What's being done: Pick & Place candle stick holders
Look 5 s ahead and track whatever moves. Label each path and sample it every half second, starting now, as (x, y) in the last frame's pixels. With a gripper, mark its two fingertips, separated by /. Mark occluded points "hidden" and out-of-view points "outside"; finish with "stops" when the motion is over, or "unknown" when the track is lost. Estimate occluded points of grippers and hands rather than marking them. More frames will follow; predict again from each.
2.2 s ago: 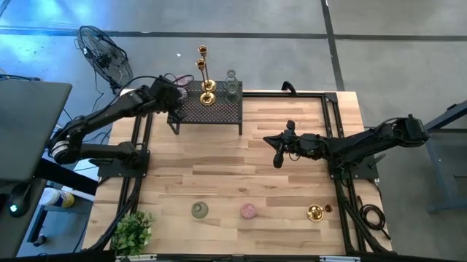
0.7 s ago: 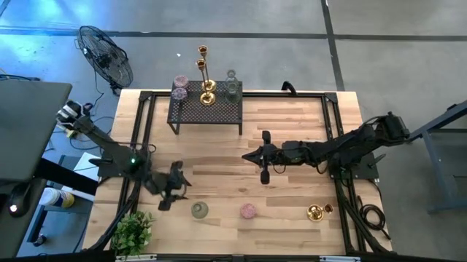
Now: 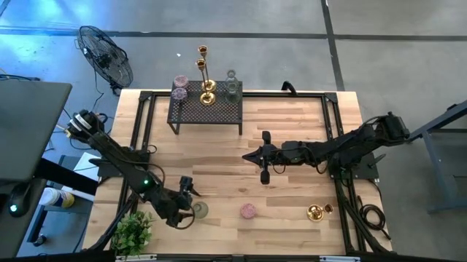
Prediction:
green glass candle holder: (200, 210) (200, 210) (205, 199) (217, 167) (221, 151) (223, 153) (224, 154) (224, 154) (224, 154) (224, 154) (227, 141)
robot's left gripper: (200, 196)/(194, 214) (203, 202)/(198, 214) (205, 198)/(201, 207) (220, 162)/(219, 170) (226, 148)/(227, 156) (227, 146)/(228, 154) (226, 144)/(227, 154) (218, 147)/(218, 156) (200, 153)/(200, 153) stops
robot's right gripper: (242, 157)/(242, 157) (242, 157)/(242, 157) (242, 157)/(242, 157) (242, 157)/(242, 157) (242, 157)/(242, 157) (242, 157)/(242, 157) (242, 157)/(242, 157) (243, 153)/(243, 153) (230, 158)/(235, 151) (218, 153)/(227, 142) (219, 153)/(222, 149)

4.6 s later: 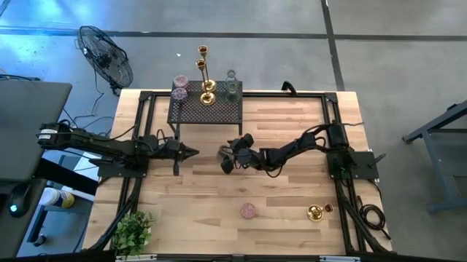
green glass candle holder: (224, 154) (228, 138) (232, 123) (234, 111) stops
robot's right gripper: (219, 152)/(227, 142) (218, 153)/(221, 149) (229, 122)/(233, 117) (231, 108)/(235, 103) (230, 108)/(234, 103) (230, 106)/(234, 101) (229, 107)/(235, 99) (228, 106)/(235, 97) (232, 113)/(237, 106) (235, 118)/(236, 117) (236, 114)/(236, 113)

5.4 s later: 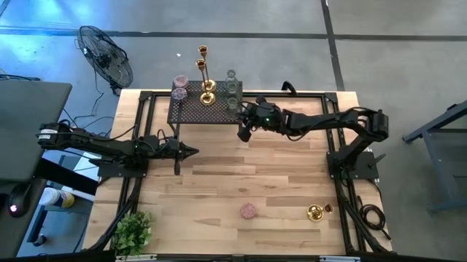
short gold candlestick: (319, 212) (319, 212) hidden hidden hidden hidden (323, 226) (324, 224) (324, 224) hidden hidden
robot's right gripper: (235, 114)/(235, 114) (258, 165)/(258, 165) (295, 225)/(295, 225) (313, 228)/(313, 228) (311, 232)/(311, 232) (311, 244)/(311, 244) (321, 252)/(321, 252) (336, 246)/(340, 243) (333, 238)/(345, 232) (326, 229)/(337, 222) (328, 227)/(335, 222)

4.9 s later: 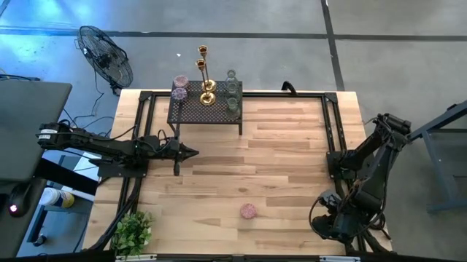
short gold candlestick: hidden (318, 228) (273, 193) (232, 160) (218, 149) (218, 149) hidden hidden (217, 149) stops
robot's left gripper: (198, 154)/(198, 154) (198, 154)/(198, 154) (198, 153)/(198, 154) (198, 153)/(198, 154) (198, 154)/(198, 154) (198, 156)/(198, 156) (198, 159)/(198, 159) (199, 157)/(199, 157) (208, 158)/(209, 160) (213, 143)/(216, 152) (222, 143)/(224, 148)
robot's right gripper: (327, 227)/(336, 222) (324, 228)/(330, 224) (282, 197)/(285, 191) (240, 162)/(242, 155) (224, 153)/(225, 146) (216, 153)/(217, 143) (213, 148)/(213, 139) (220, 156)/(220, 155) (247, 146)/(247, 146) stops

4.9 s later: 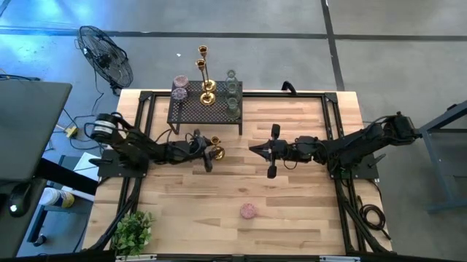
short gold candlestick: (217, 149) (212, 139) (208, 123) (206, 107) stops
robot's left gripper: (221, 142)/(223, 149) (222, 143)/(222, 143) (211, 112)/(211, 113) (210, 96)/(210, 96) (211, 94)/(211, 94) (210, 95)/(211, 96) (211, 96)/(212, 97) (208, 93)/(212, 98) stops

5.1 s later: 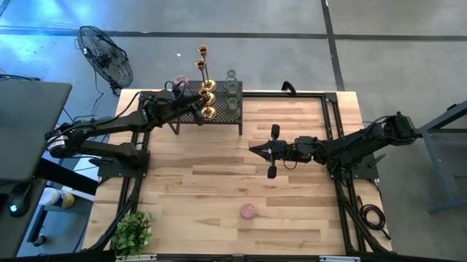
pink glass candle holder: (248, 211) (248, 211) (248, 211) (248, 211) (248, 211) (248, 211) (248, 211) (248, 211) (245, 208) (239, 200) (232, 193)
robot's left gripper: (206, 94)/(209, 97) (207, 95)/(209, 97) (206, 94)/(209, 98) (198, 93)/(204, 100) (196, 132)/(197, 137) (198, 160)/(198, 161) stops
robot's right gripper: (249, 149)/(249, 149) (249, 149)/(249, 149) (249, 149)/(249, 149) (249, 149)/(249, 149) (250, 152)/(250, 152) (250, 189)/(251, 183) (246, 220)/(250, 202) (249, 218)/(251, 200) (247, 221)/(248, 203) (247, 219)/(247, 204) (231, 201)/(231, 187)

